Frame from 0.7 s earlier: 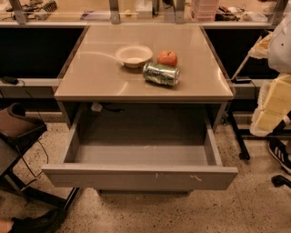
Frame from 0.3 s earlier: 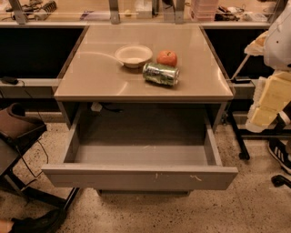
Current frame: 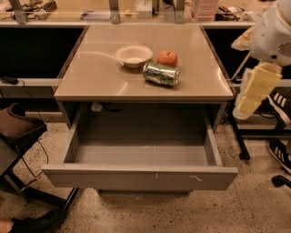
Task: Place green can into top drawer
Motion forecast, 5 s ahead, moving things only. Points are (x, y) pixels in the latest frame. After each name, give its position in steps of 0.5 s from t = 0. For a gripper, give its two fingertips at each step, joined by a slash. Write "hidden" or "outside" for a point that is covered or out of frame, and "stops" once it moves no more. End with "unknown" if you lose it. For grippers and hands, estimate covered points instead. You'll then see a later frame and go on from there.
green can: (161, 74) (161, 74) (161, 74) (161, 74) (161, 74) (161, 74) (158, 76) (153, 77) (151, 76) (153, 76) (167, 85)
robot gripper with yellow fingers: (240, 116)/(232, 46) (209, 101)/(203, 47) (192, 96)/(188, 51) (183, 96)/(180, 57) (172, 87)/(172, 54) (169, 91)/(169, 59) (165, 95)/(165, 65) (160, 96)/(161, 70) (159, 93)/(161, 71) (163, 93)/(164, 72) (178, 103)/(178, 79)

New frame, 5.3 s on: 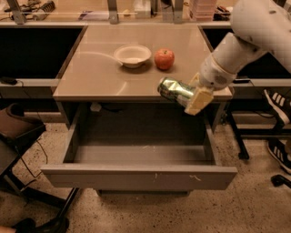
green can: (178, 93) (179, 121) (167, 122) (157, 116) (155, 119) (153, 124) (151, 132) (150, 139) (150, 150) stops
robot gripper with yellow fingers: (190, 112)/(189, 86) (193, 142)/(188, 113) (179, 143)/(176, 115) (167, 135)/(166, 110) (167, 135)/(165, 114) (166, 137)/(163, 119) (165, 145)/(161, 126) (164, 153)/(160, 134) (163, 162)/(160, 143) stops

